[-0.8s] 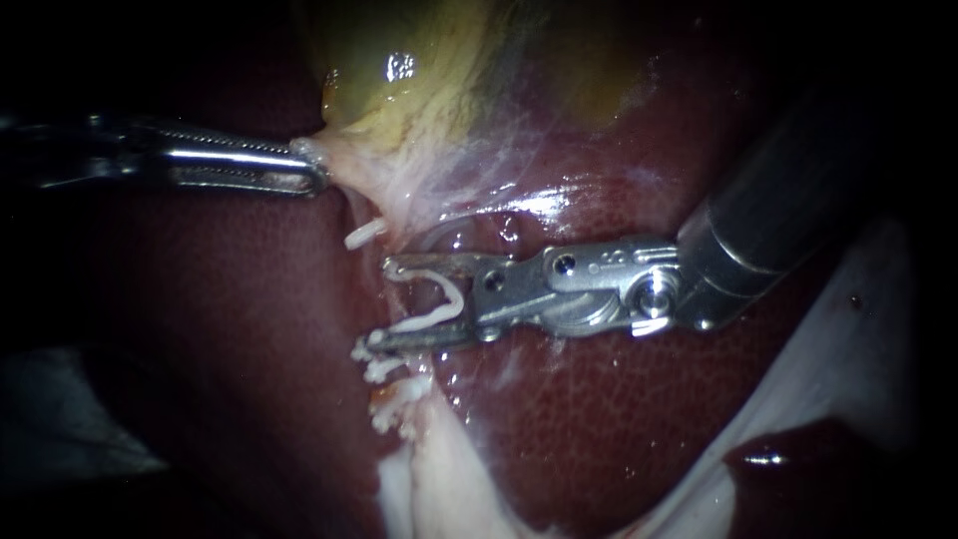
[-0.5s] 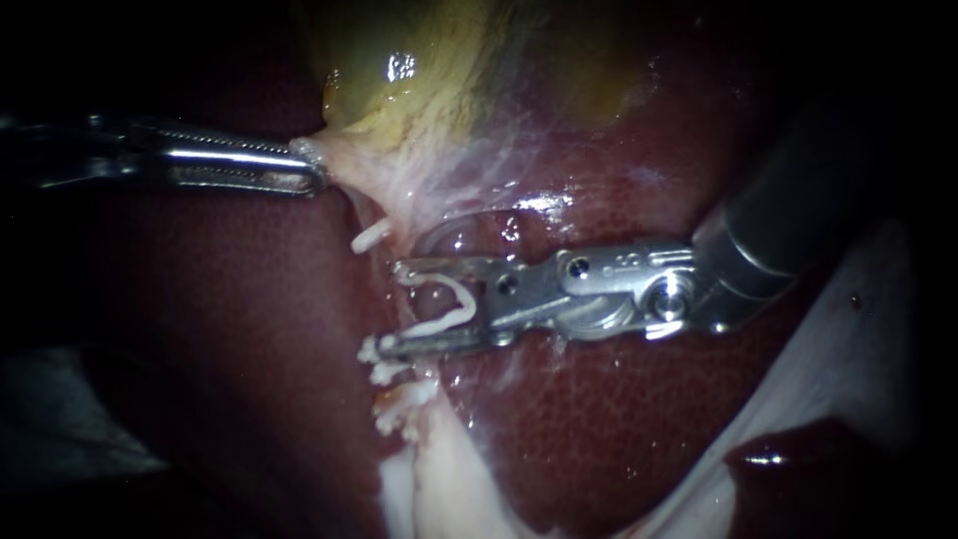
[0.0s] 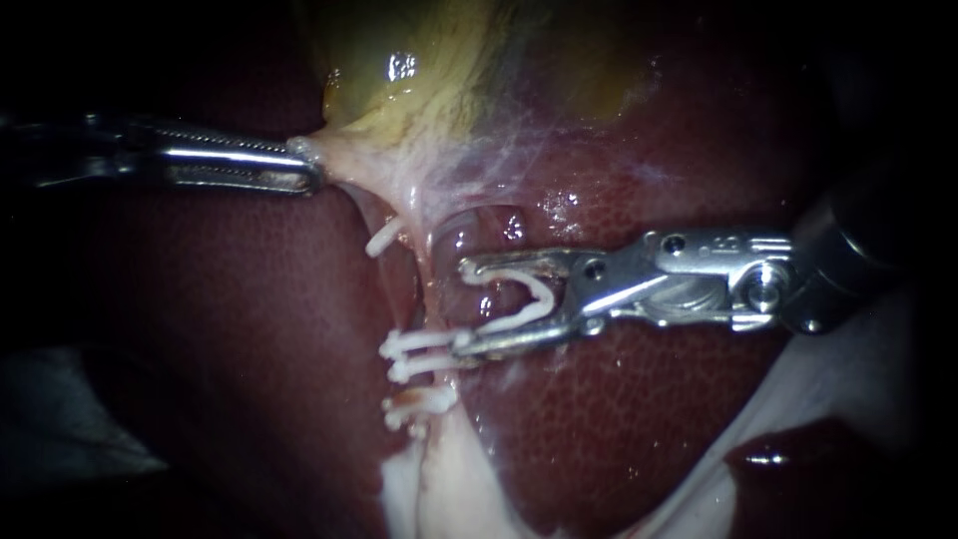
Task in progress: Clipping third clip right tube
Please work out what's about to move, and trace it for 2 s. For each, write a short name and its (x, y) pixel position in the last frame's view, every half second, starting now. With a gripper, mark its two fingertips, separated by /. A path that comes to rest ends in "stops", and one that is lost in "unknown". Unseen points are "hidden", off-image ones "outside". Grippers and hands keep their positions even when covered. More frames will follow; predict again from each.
white surgical clip: (509, 304) (491, 284) (434, 304) (422, 293) (406, 281)
right gripper: (463, 268)/(454, 349) (448, 253)/(448, 320) (388, 271)/(382, 346) (367, 262)/(370, 335) (349, 279)/(352, 301)

